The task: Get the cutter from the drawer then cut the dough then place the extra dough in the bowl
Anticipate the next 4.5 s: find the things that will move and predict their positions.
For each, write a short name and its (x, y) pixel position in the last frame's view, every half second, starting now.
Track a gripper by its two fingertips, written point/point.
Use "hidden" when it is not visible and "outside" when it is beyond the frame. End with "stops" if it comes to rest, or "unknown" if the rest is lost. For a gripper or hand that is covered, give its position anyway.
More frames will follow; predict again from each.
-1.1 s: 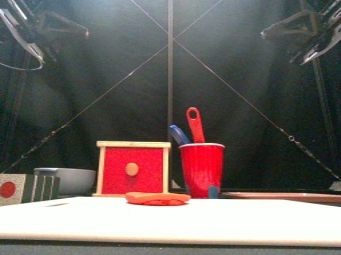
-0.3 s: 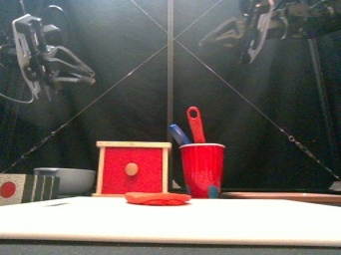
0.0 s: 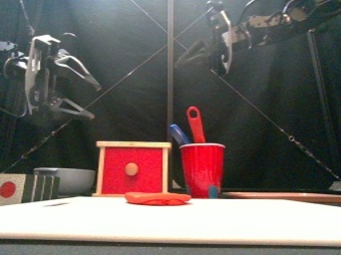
robot's left gripper: (89, 115)/(96, 87) (94, 135)/(111, 108) (103, 158)/(125, 134) (115, 165)/(139, 142) (113, 168)/(138, 147) (112, 173)/(137, 153) (116, 172)/(135, 156) (113, 174)/(134, 157) (108, 174)/(131, 156) (104, 174)/(129, 154)
robot's right gripper: (177, 67)/(177, 67) (146, 101)/(146, 101) (138, 134)/(138, 134) (142, 144)/(142, 144) (141, 144)/(141, 145) (138, 146)/(138, 146) stops

